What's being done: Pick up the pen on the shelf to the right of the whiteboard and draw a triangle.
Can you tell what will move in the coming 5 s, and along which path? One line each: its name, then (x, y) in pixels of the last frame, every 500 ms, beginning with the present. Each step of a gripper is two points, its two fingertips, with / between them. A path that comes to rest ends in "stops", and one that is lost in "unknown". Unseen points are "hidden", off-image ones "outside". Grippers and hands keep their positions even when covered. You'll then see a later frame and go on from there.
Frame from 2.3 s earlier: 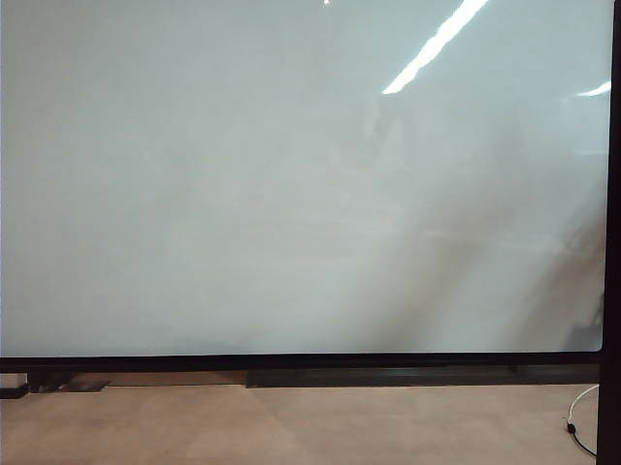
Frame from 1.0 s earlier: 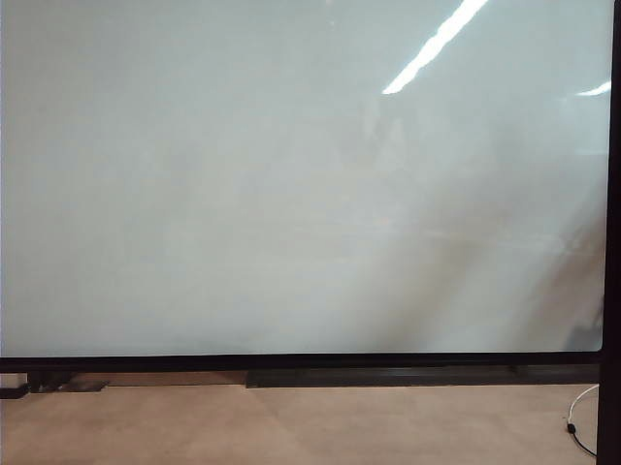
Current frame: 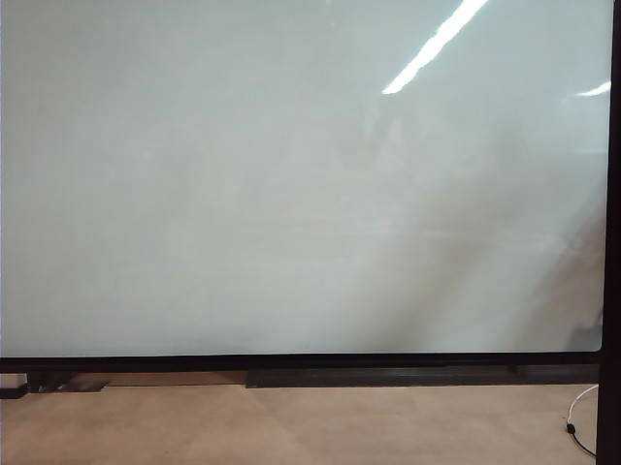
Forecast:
white marker pen: hidden hidden hidden hidden hidden hidden hidden (363, 76) (342, 91) (345, 56) hidden
robot's right gripper: outside outside outside outside outside outside outside (375, 69)/(380, 70) (353, 79)/(358, 76) (345, 41)/(351, 37) (330, 70)/(335, 64)

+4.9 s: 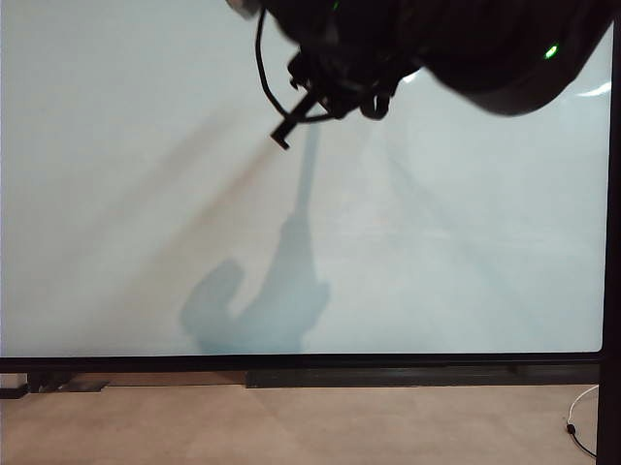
robot's right gripper: (330, 71)/(336, 65) (329, 55)/(335, 49) (322, 61)/(327, 56) (298, 92)/(304, 87) (277, 124)/(283, 119) (259, 145)/(265, 141) (248, 164)/(255, 160) (232, 175)/(239, 171) (227, 190)/(234, 186) (215, 202)/(222, 198) (212, 202)/(219, 198)

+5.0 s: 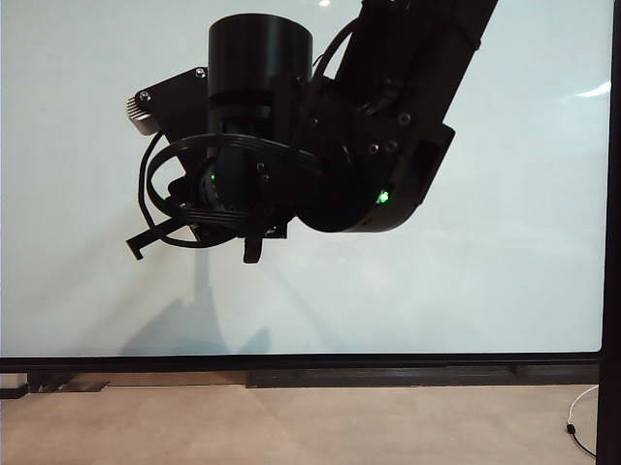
white marker pen: hidden (212, 150) (217, 167) (230, 182) (240, 186) (239, 187) (245, 189) (264, 195) (289, 196) (308, 198) (315, 197)
robot's right gripper: (211, 202)/(218, 198) (213, 157)/(221, 156) (222, 161)/(228, 163) (238, 176)/(244, 178) (247, 180)/(253, 182) (248, 181)/(254, 182) (258, 185)/(264, 186) (281, 189)/(287, 190) (305, 185)/(310, 186) (325, 182)/(330, 183) (326, 178)/(332, 179)

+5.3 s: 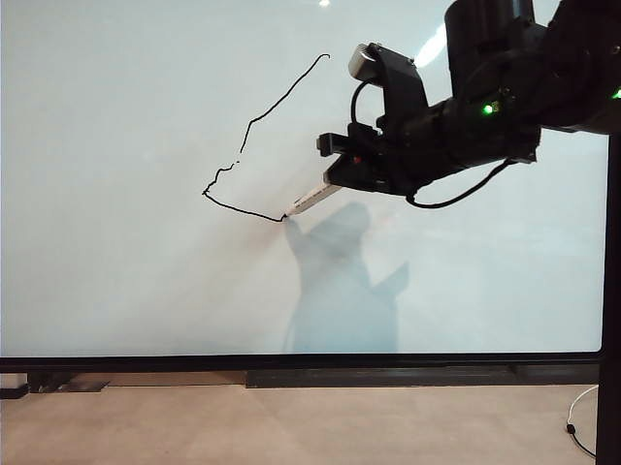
white marker pen: (317, 195) (352, 194) (386, 191) (411, 188) (445, 186) (476, 154) (418, 37) (385, 5) (372, 19) (360, 32) (366, 45)
robot's right gripper: (330, 177)/(336, 178) (365, 172)/(371, 173) (397, 173)/(403, 173) (412, 174)/(418, 174) (452, 167)/(457, 167) (491, 165)/(496, 165) outside outside (377, 13)/(380, 20) (371, 24)/(374, 31) (376, 36)/(379, 43)

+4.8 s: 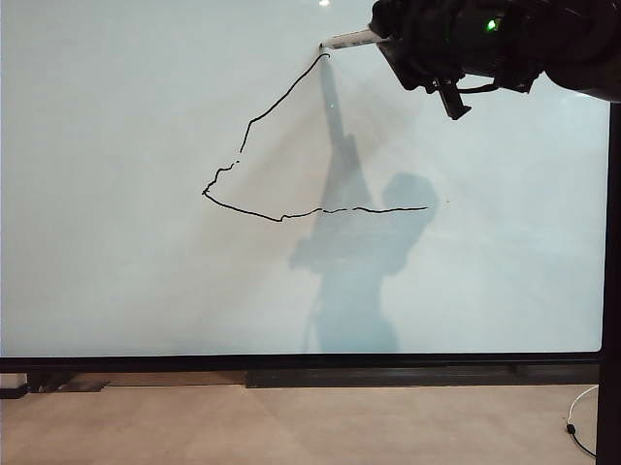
white marker pen: (362, 38) (371, 55) (384, 60) (395, 74) (404, 86) (419, 110) (437, 130) (448, 143) (451, 161) (477, 182) (490, 191)
robot's right gripper: (374, 31)/(377, 38) (384, 48)/(387, 55) (403, 51)/(406, 57) (414, 67)/(417, 73) (424, 79)/(427, 85) (438, 99)/(441, 105) (456, 117)/(460, 124) (469, 129)/(472, 135) (468, 145)/(472, 151) (489, 165)/(493, 171) (501, 174)/(506, 180)

